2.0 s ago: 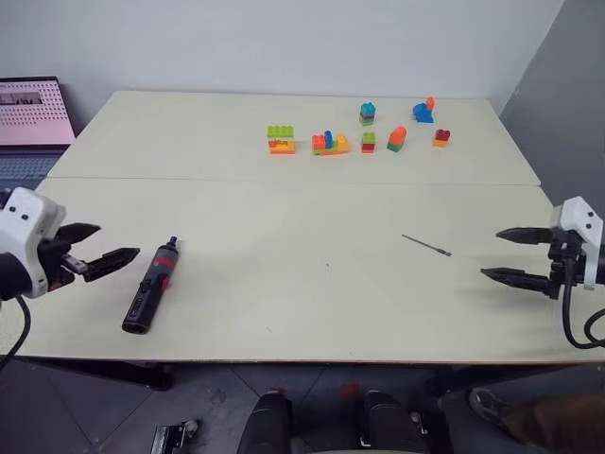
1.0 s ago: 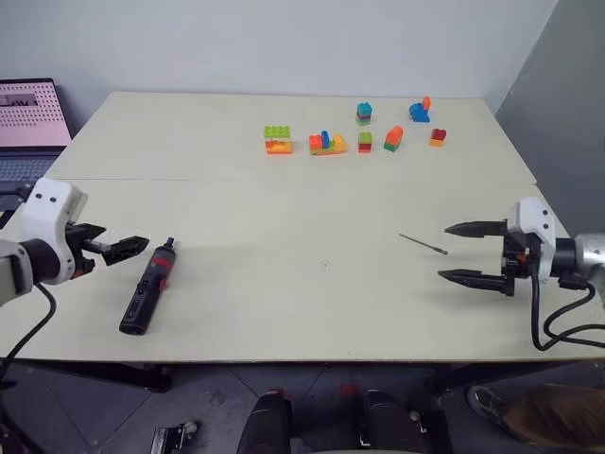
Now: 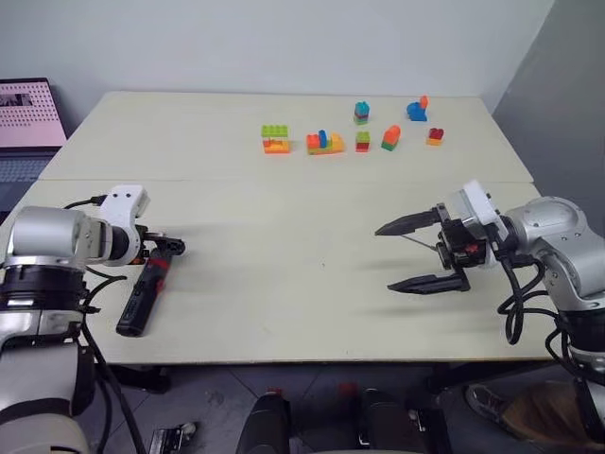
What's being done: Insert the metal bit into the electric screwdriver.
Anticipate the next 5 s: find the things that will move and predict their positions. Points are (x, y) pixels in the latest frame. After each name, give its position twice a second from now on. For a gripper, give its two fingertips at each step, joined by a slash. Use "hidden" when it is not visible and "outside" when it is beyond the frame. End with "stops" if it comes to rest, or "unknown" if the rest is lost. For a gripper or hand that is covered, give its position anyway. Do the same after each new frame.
black electric screwdriver: (149, 288) (149, 288) (149, 288) (175, 268) (268, 242) (340, 222) (323, 231) (320, 231) (317, 230) (315, 230) (319, 225)
thin metal bit: (424, 244) (424, 244) (424, 244) (424, 244) (424, 244) (424, 244) (424, 244) (418, 242) (415, 238) (415, 225) (417, 231)
left gripper: (147, 238)/(184, 249) (151, 242)/(187, 251) (156, 249)/(177, 254) (190, 233)/(212, 238) (284, 206)/(302, 215) (354, 186)/(369, 198) (326, 197)/(342, 212) (325, 197)/(340, 212) (323, 197)/(338, 212) (321, 197)/(336, 213) (326, 192)/(340, 207)
right gripper: (374, 233)/(387, 287) (371, 232)/(385, 287) (372, 231)/(385, 287) (387, 233)/(395, 287) (401, 223)/(399, 274) (412, 216)/(403, 265) (423, 212)/(412, 255) (422, 224)/(408, 251) (420, 230)/(412, 244) (420, 226)/(417, 230) (422, 232)/(419, 236)

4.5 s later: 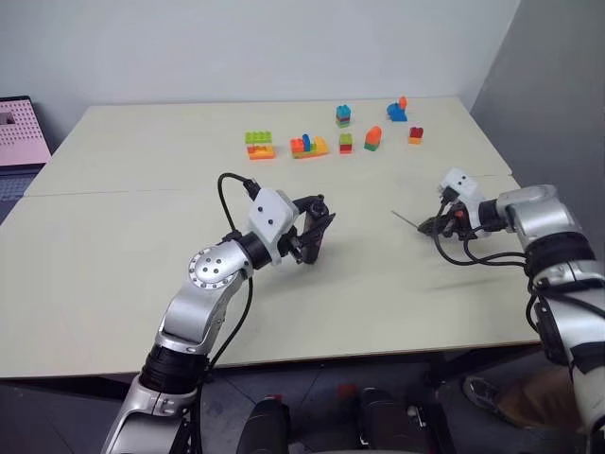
black electric screwdriver: (315, 230) (319, 225) (324, 221) (327, 219) (326, 219) (325, 220) (324, 220) (325, 219) (326, 218) (327, 219) (333, 223)
thin metal bit: (415, 225) (417, 231) (419, 237) (421, 242) (420, 242) (419, 241) (412, 222) (389, 141) (362, 92) (347, 100) (350, 109)
left gripper: (321, 197)/(336, 213) (326, 192)/(340, 207) (331, 188)/(345, 201) (334, 186)/(349, 198) (333, 187)/(347, 199) (332, 188)/(346, 200) (330, 188)/(345, 200) (328, 186)/(344, 197) (325, 184)/(343, 191) (325, 185)/(344, 193) (334, 186)/(351, 197)
right gripper: (420, 226)/(417, 230) (422, 232)/(419, 236) (425, 238)/(422, 241) (428, 242)/(425, 246) (426, 241)/(423, 245) (424, 240)/(421, 244) (415, 222)/(413, 225) (388, 146)/(387, 150) (360, 101)/(357, 106) (346, 111)/(342, 114) (348, 117)/(343, 121)

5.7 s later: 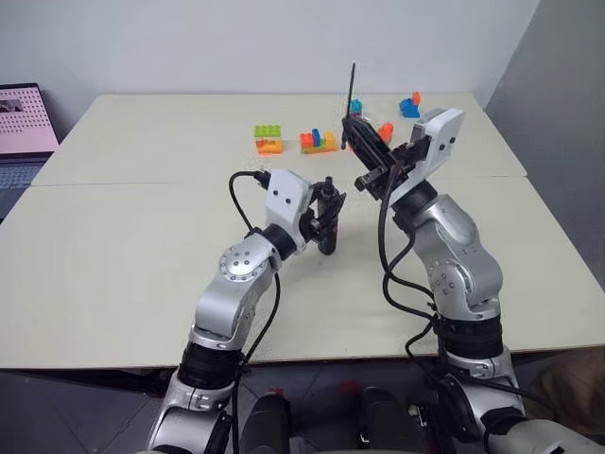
black electric screwdriver: (328, 218) (326, 215) (324, 210) (322, 212) (322, 212) (326, 219) (333, 231) (338, 242) (338, 248) stops
thin metal bit: (349, 107) (338, 117) (331, 122) (327, 127) (326, 138) (333, 137) (346, 132) (351, 142) (351, 160) (347, 174) (344, 185)
left gripper: (329, 185)/(346, 193) (324, 183)/(344, 191) (319, 178)/(341, 187) (317, 181)/(339, 189) (317, 181)/(339, 189) (325, 185)/(345, 197) (339, 194)/(354, 211) (347, 204)/(361, 225) (349, 212)/(360, 233) (348, 217)/(358, 239) (347, 219)/(357, 242)
right gripper: (347, 116)/(342, 120) (337, 126)/(332, 130) (331, 131)/(326, 134) (328, 135)/(323, 139) (326, 145)/(321, 149) (333, 146)/(328, 150) (344, 144)/(340, 148) (348, 153)/(345, 158) (347, 169)/(345, 174) (344, 183)/(342, 188) (342, 193)/(339, 197)

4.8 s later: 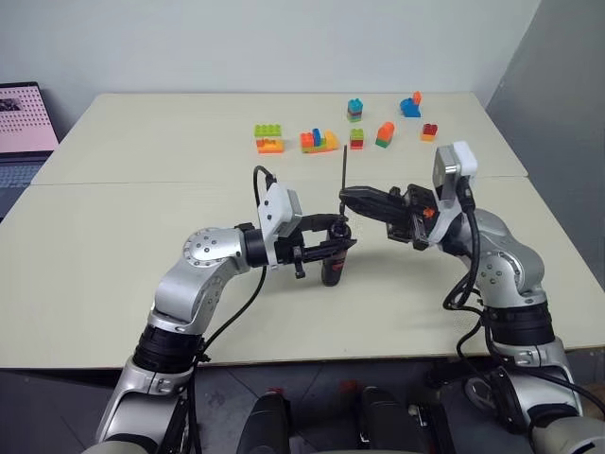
thin metal bit: (343, 182) (345, 190) (340, 191) (340, 188) (340, 188) (339, 192) (336, 189) (336, 190) (339, 194) (336, 195) (327, 194)
right gripper: (341, 191)/(339, 196) (342, 195)/(339, 200) (337, 199)/(335, 204) (338, 198)/(336, 202) (338, 198)/(336, 202) (338, 201)/(335, 206) (334, 199)/(332, 204) (334, 200)/(333, 205) (336, 203)/(334, 208) (333, 204)/(332, 208) (328, 204)/(326, 209)

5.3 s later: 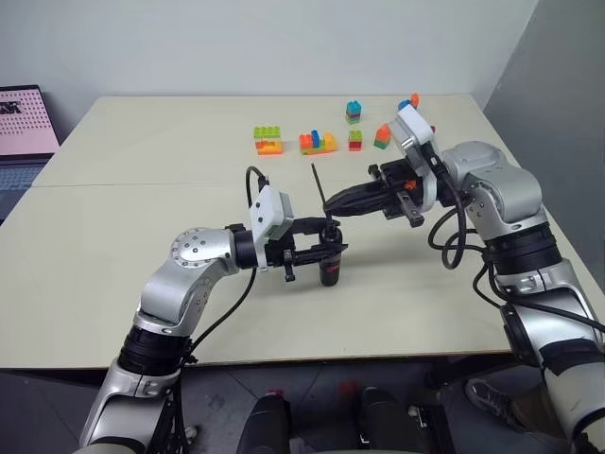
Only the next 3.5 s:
black electric screwdriver: (330, 253) (330, 254) (331, 254) (329, 247) (310, 226) (300, 226) stops
thin metal bit: (321, 194) (329, 198) (335, 202) (332, 194) (342, 205) (362, 244) (361, 258) (360, 257)
left gripper: (340, 223)/(348, 245) (341, 224)/(349, 246) (341, 224)/(350, 247) (339, 217)/(346, 240) (328, 210)/(328, 231) (326, 225)/(318, 242) (292, 194)/(298, 223) (235, 199)/(251, 233)
right gripper: (324, 204)/(323, 209) (329, 209)/(328, 213) (331, 213)/(332, 221) (347, 197)/(352, 222) (396, 180)/(398, 225) (418, 196)/(418, 243) (424, 203)/(420, 248) (440, 203)/(431, 245)

